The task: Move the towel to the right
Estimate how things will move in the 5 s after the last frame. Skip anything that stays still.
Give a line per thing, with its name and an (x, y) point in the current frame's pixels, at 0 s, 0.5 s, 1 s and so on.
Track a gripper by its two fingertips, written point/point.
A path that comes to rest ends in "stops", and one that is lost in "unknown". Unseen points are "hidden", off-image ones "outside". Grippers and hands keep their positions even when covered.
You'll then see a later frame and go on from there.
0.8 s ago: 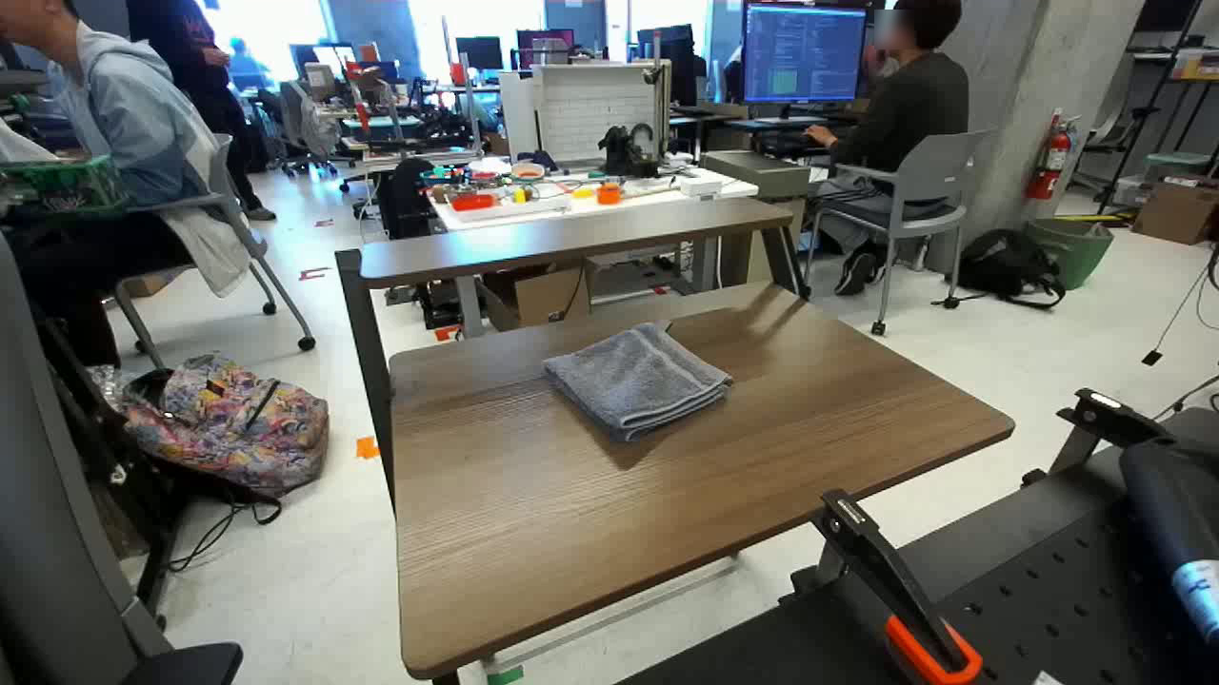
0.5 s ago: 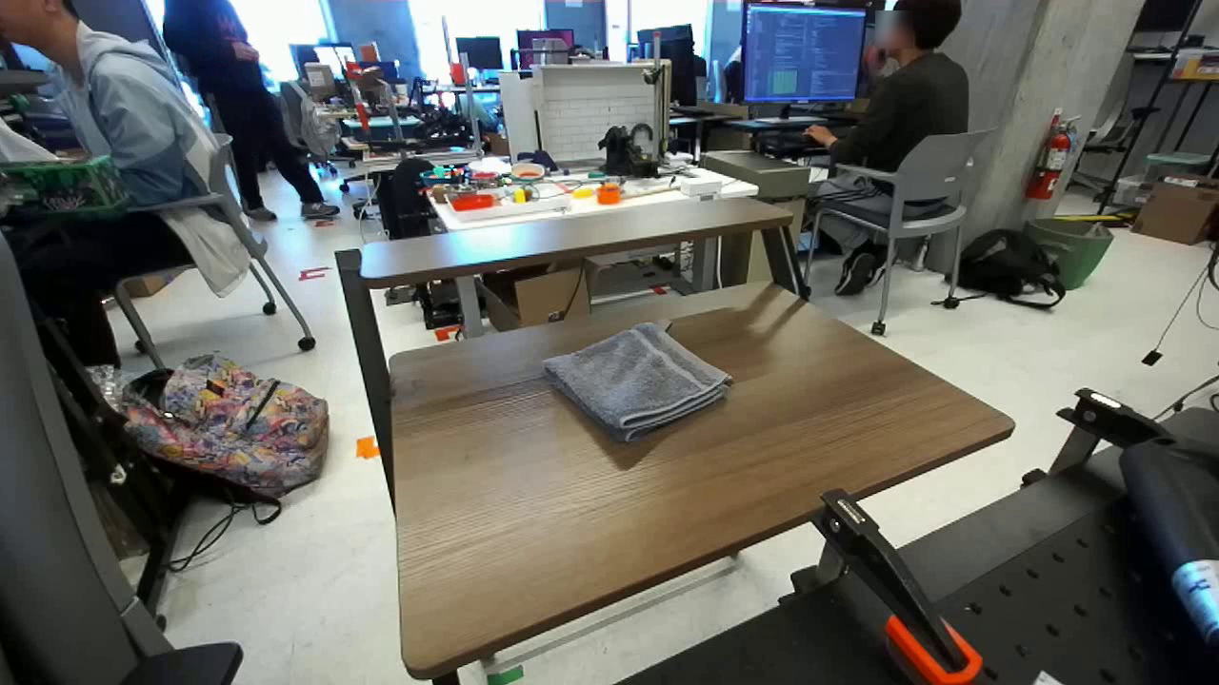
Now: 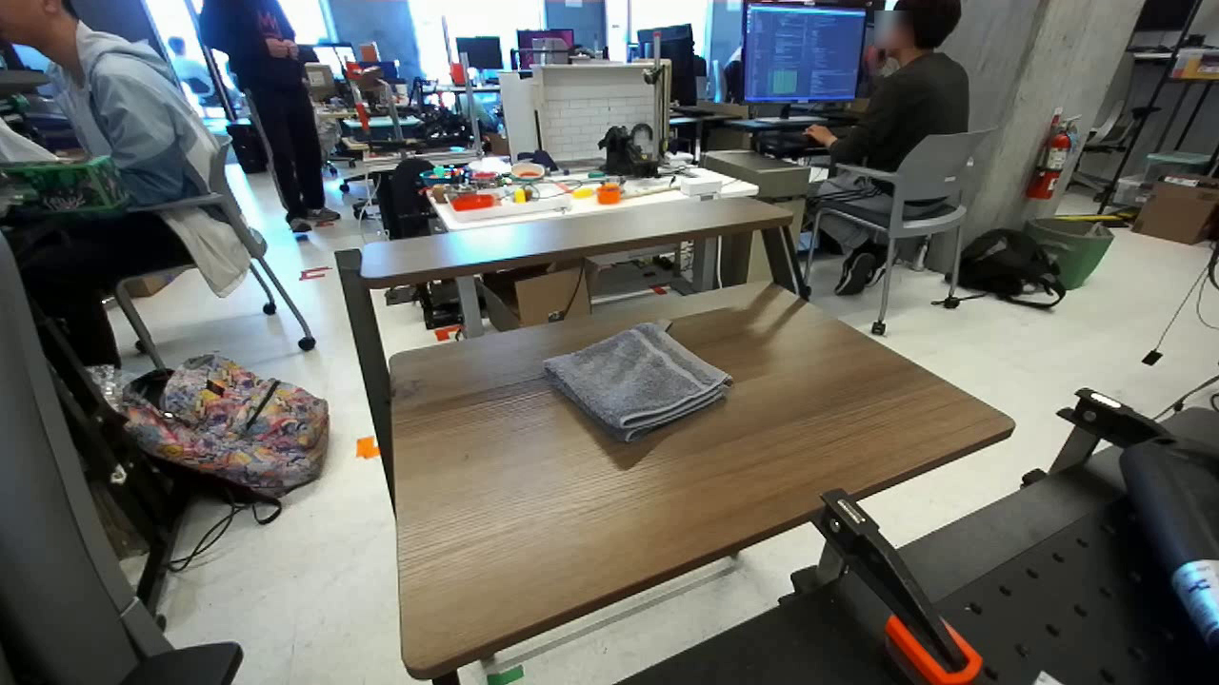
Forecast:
folded gray towel: (638, 379) (638, 379) (638, 379) (638, 379) (639, 378) (648, 374) (657, 370) (674, 365) (723, 353) (771, 342) (800, 335)
black robot gripper: outside outside outside outside (607, 337)/(666, 306) (620, 350)/(676, 320) (632, 364)/(685, 334) (651, 372)/(703, 343) (699, 360)/(750, 335) (747, 348)/(798, 328) (775, 341)/(827, 323)

